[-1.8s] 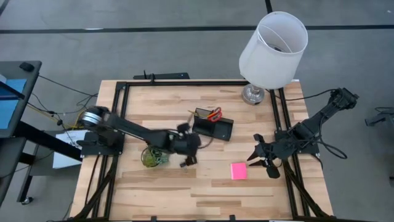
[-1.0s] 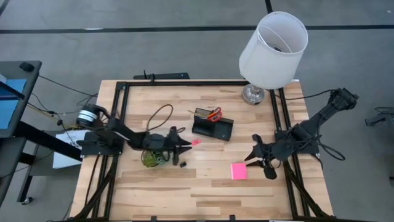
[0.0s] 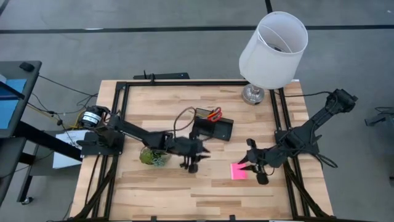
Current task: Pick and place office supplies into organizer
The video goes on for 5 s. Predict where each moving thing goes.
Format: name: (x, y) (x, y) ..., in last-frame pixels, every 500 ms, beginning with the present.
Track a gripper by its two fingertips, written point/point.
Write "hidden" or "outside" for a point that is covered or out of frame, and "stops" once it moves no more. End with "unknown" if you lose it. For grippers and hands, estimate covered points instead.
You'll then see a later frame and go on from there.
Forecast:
small potted succulent: (153, 155) (153, 155) (153, 155) (153, 155) (153, 153) (152, 152) (150, 151) (150, 151) hidden (148, 148) (148, 148)
robot's left gripper: (211, 151)/(211, 154) (191, 131)/(193, 135) (174, 127)/(176, 130) (166, 123)/(169, 126) (165, 130)/(167, 134) (164, 134)/(166, 138) (163, 134)/(166, 138) (165, 137)/(168, 141) (172, 145)/(174, 149) (192, 147)/(194, 150) (196, 138)/(199, 143)
robot's right gripper: (239, 169)/(238, 165) (213, 167)/(214, 163) (182, 155)/(182, 155) (163, 156)/(163, 156) (153, 157)/(153, 157) (158, 160)/(158, 160) (154, 144)/(154, 144) (163, 143)/(163, 143) (199, 150)/(199, 150) (232, 134)/(232, 134) (242, 146)/(242, 146)

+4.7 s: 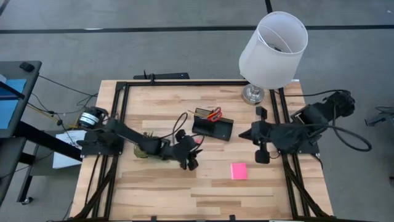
pink eraser: (196, 142) (196, 142) (196, 142) hidden hidden hidden hidden (203, 129) stops
robot's left gripper: (200, 144)/(202, 149) (197, 139)/(199, 145) (196, 140)/(198, 145) (195, 136)/(197, 141) (200, 138)/(201, 139) (204, 125)/(204, 126) (204, 126)/(204, 128) (203, 126)/(205, 130) (175, 138)/(177, 142) (162, 137)/(166, 142) (164, 139)/(170, 145)
robot's right gripper: (239, 136)/(239, 136) (242, 147)/(242, 147) stops

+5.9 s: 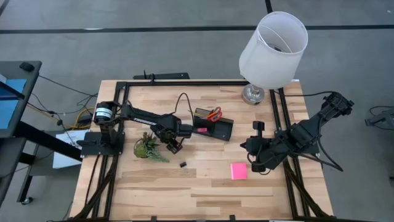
robot's left gripper: (162, 139)/(168, 146) (163, 136)/(168, 143) (163, 137)/(169, 143) (164, 139)/(169, 144) (193, 131)/(195, 135) (200, 123)/(202, 127) (198, 123)/(200, 131) (188, 130)/(192, 139) (175, 158)/(179, 168) (181, 162)/(175, 170) (185, 156)/(177, 161)
robot's right gripper: (241, 145)/(241, 145) (241, 145)/(241, 145) (241, 145)/(241, 145) (241, 145)/(241, 145) (241, 145)/(241, 145) (241, 146)/(241, 146) (241, 145)/(241, 145) (241, 145)/(241, 145) (239, 156)/(239, 156) (236, 160)/(236, 159) (236, 159)/(236, 159)

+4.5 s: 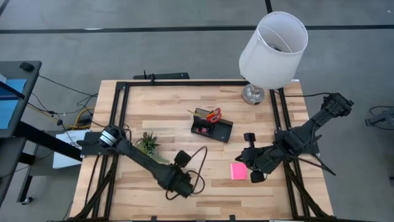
robot's left gripper: (181, 162)/(175, 170) (185, 156)/(177, 161) (188, 158)/(179, 163) (186, 160)/(179, 165) (187, 160)/(179, 165) (187, 161)/(179, 165) (186, 160)/(182, 162) (196, 133)/(192, 136) (198, 124)/(195, 128) (200, 120)/(198, 127) (201, 129)/(201, 137)
robot's right gripper: (236, 160)/(236, 159) (236, 159)/(236, 159) (235, 158)/(235, 158) (235, 158)/(235, 158) (235, 158)/(235, 158) (235, 158)/(235, 158) (235, 158)/(235, 158) (233, 157)/(233, 157) (231, 159)/(231, 159) (241, 172)/(241, 172) (250, 180)/(249, 178)

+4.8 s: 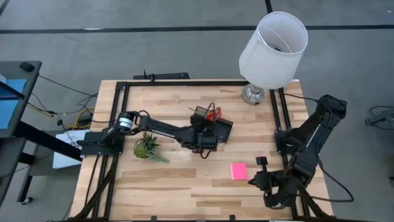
pink sticky note pad: (239, 171) (239, 171) (239, 171) (237, 171) (236, 171) (233, 171) (220, 153) (218, 126) (222, 130) (220, 133) (220, 133)
robot's left gripper: (201, 125)/(201, 133) (201, 139)/(204, 146) (201, 143)/(205, 150) (199, 144)/(203, 150) (199, 142)/(203, 149) (199, 142)/(204, 149) (199, 143)/(204, 149) (199, 145)/(204, 152) (199, 145)/(203, 152) (191, 143)/(195, 150) (172, 134)/(177, 142)
robot's right gripper: (248, 182)/(248, 182) (248, 176)/(247, 172) (249, 178)/(245, 172) (247, 174)/(244, 168) (246, 172)/(242, 168) (240, 170)/(236, 166) (225, 152)/(225, 151) (223, 130)/(223, 130) (227, 134)/(227, 132) (228, 136)/(228, 132) (251, 127)/(251, 123)

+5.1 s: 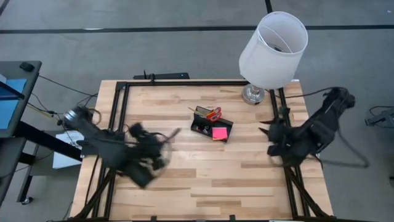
robot's left gripper: (162, 133)/(167, 141) (170, 145)/(171, 154) (178, 125)/(175, 133) (154, 131)/(151, 140) (152, 131)/(150, 140) (149, 132)/(147, 142) (154, 136)/(151, 145) stops
robot's right gripper: (257, 127)/(258, 122) (261, 134)/(262, 129) (264, 126)/(264, 121) (261, 131)/(261, 127) (261, 130)/(262, 125) (259, 128)/(260, 124) (256, 142)/(256, 138) (258, 162)/(256, 158) (256, 156)/(255, 151) stops

